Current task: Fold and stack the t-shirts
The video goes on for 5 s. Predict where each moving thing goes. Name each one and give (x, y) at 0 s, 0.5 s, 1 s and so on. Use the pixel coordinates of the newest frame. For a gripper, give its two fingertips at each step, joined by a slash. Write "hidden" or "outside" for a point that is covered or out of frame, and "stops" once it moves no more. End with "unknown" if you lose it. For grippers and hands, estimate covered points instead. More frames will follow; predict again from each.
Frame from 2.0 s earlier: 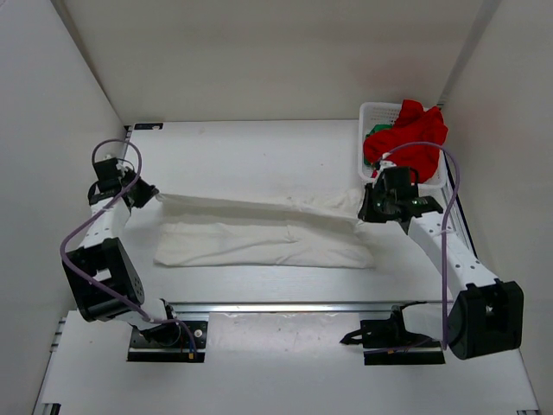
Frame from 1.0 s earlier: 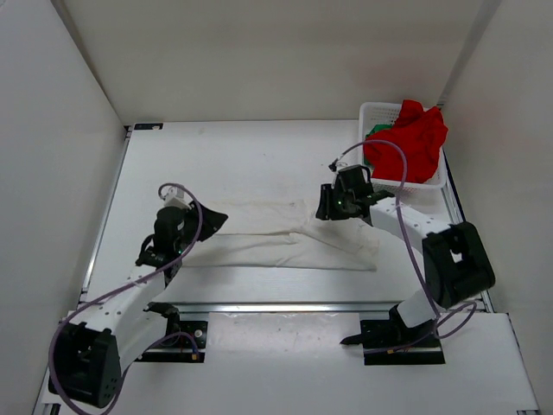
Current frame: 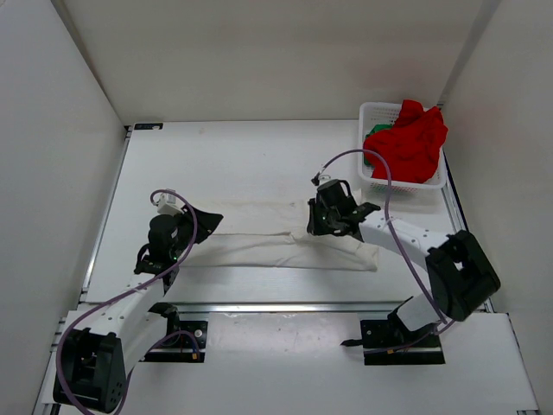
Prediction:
white t-shirt: (270, 233) (271, 236) (271, 237) (271, 237) (271, 237) (271, 237) (271, 237) (272, 236) (272, 234) (271, 224) (270, 220)
robot's left gripper: (216, 219)/(222, 215) (217, 220)/(222, 215) (220, 217)/(226, 213) (280, 232)/(287, 231) (263, 212)/(270, 208) (258, 214)/(263, 209) (253, 213)/(256, 208) (240, 216)/(243, 211) (225, 192)/(230, 186) (229, 209)/(237, 205) (222, 218)/(231, 212)
robot's right gripper: (308, 230)/(308, 230) (300, 263)/(301, 263) (336, 240)/(336, 240) (351, 252)/(356, 253) (354, 216)/(360, 219) (357, 205)/(361, 207) (362, 205)/(362, 205) (370, 211)/(370, 211) (346, 202)/(348, 203) (303, 196)/(303, 196) (279, 129)/(279, 129)

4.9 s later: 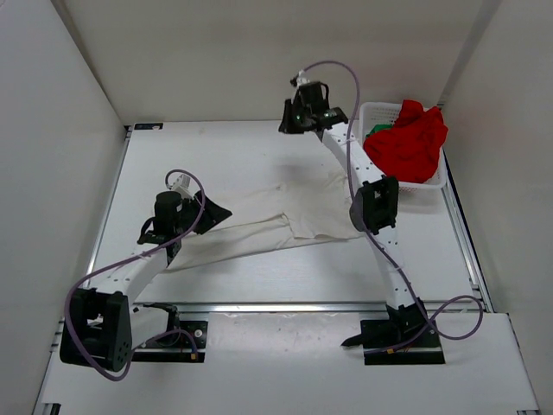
white t-shirt: (270, 220) (270, 219) (269, 218) (243, 189) (243, 189) (243, 189) (243, 189) (243, 189) (243, 189) (245, 191) (279, 201)
robot's left gripper: (222, 218)/(231, 212) (227, 218)/(233, 215) (226, 217)/(233, 213) (225, 217)/(233, 213) (219, 217)/(227, 212) (208, 204)/(217, 200) (211, 206)/(220, 202) (235, 229)/(245, 226) (223, 220)/(232, 217) (220, 219)/(230, 216) (240, 237)/(252, 236)
robot's right gripper: (279, 129)/(279, 129) (328, 201)/(328, 201) (333, 222)/(333, 222) (301, 158)/(301, 158) (270, 199)/(276, 197) (247, 227)/(254, 227) (256, 212)/(257, 212) (321, 208)/(322, 209) (249, 218)/(256, 217) (258, 213)/(258, 213) (327, 217)/(334, 219)

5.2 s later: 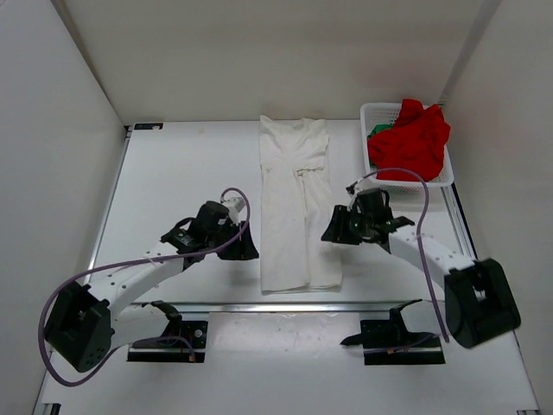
white t-shirt: (297, 206) (297, 206) (298, 207) (294, 215) (291, 202) (292, 189) stops
robot's left gripper: (245, 255)/(259, 255) (249, 283)/(265, 282) (263, 281)/(271, 280) (263, 298)/(263, 298) (253, 272)/(253, 272) (259, 198)/(259, 197) (253, 188)/(261, 182) (265, 228)/(272, 224) (262, 235)/(268, 231) (260, 236)/(266, 232) (247, 236)/(258, 231)
robot's right gripper: (324, 238)/(331, 239) (336, 277)/(343, 278) (334, 286)/(337, 287) (333, 300)/(333, 300) (330, 272)/(330, 272) (330, 198)/(330, 198) (325, 185)/(330, 187) (298, 199)/(298, 199) (286, 208)/(286, 208) (289, 163)/(289, 163) (318, 212)/(318, 212)

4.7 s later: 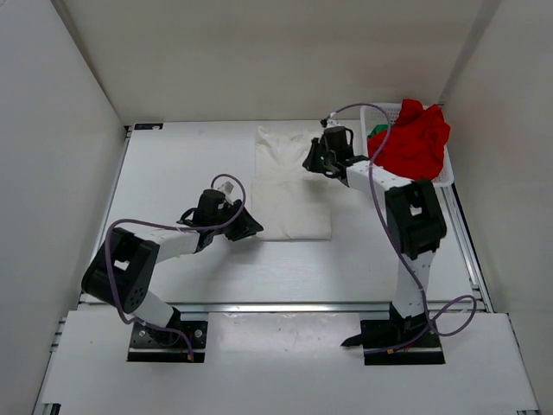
white t-shirt: (292, 186) (292, 186) (292, 186) (291, 192) (289, 208) (288, 204) (287, 182) (287, 185) (287, 202) (287, 213) (288, 216)
robot's left gripper: (255, 232)/(263, 228) (250, 239)/(260, 234) (253, 239)/(261, 235) (258, 239)/(258, 239) (247, 277)/(247, 277) (245, 209)/(245, 209) (253, 157)/(255, 155) (241, 168)/(252, 159) (260, 206)/(268, 201) (258, 226)/(266, 221) (257, 190)/(263, 185)
robot's right gripper: (303, 165)/(303, 165) (325, 234)/(325, 234) (330, 239)/(338, 241) (326, 238)/(326, 238) (327, 278)/(327, 278) (327, 211)/(327, 211) (321, 155)/(321, 155) (323, 143)/(326, 144) (310, 204)/(310, 204) (316, 218)/(316, 218) (310, 189)/(310, 189)

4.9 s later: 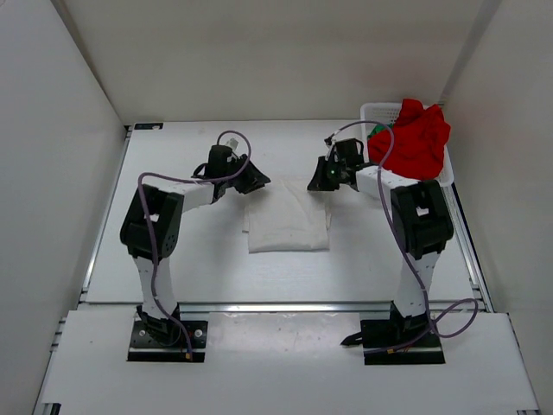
white t-shirt: (288, 215) (287, 217) (294, 217) (301, 216) (189, 177) (164, 161) (156, 154) stops
robot's left gripper: (263, 184)/(269, 180) (246, 192)/(254, 184) (234, 213)/(251, 205) (277, 212)/(278, 211) (173, 181)/(173, 179) (154, 173)/(154, 172) (152, 177)/(152, 165) (167, 179)/(168, 178) (270, 224)/(270, 224) (261, 238)/(263, 238) (262, 239)/(264, 239)
robot's right gripper: (309, 187)/(309, 187) (316, 189)/(316, 189) (303, 195)/(318, 196) (312, 225)/(325, 225) (310, 232)/(322, 232) (304, 238)/(315, 238) (306, 240)/(317, 240) (304, 221)/(304, 221) (383, 137)/(384, 137) (391, 146)/(401, 150) (393, 142)/(397, 143)

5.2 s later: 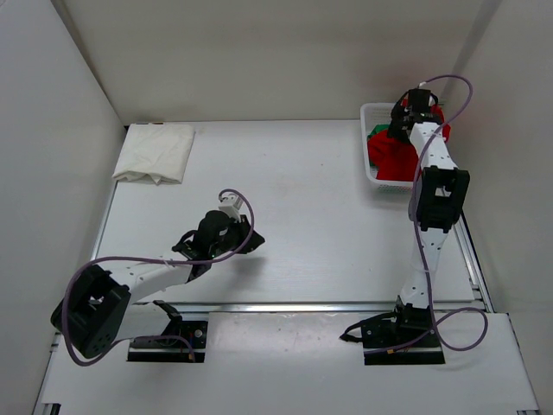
red t-shirt: (410, 144) (410, 144) (410, 144) (377, 141) (288, 177) (280, 232) (280, 240) (280, 240) (282, 226) (284, 206) (277, 209)
robot's left gripper: (262, 239)/(264, 239) (260, 237)/(262, 237) (258, 237)/(260, 237) (251, 225)/(253, 225) (206, 207)/(208, 205) (222, 223)/(226, 221) (269, 242)/(285, 247) (279, 251)/(290, 256) (255, 223)/(256, 223) (199, 206)/(200, 205) (190, 235)/(196, 228)
robot's right gripper: (392, 136)/(401, 139) (394, 139)/(403, 142) (398, 139)/(398, 139) (378, 54)/(378, 54) (351, 80)/(351, 80) (292, 158)/(294, 159) (324, 211)/(324, 211) (320, 254)/(328, 255) (334, 240)/(334, 240) (339, 178)/(349, 183) (330, 252)/(337, 254)

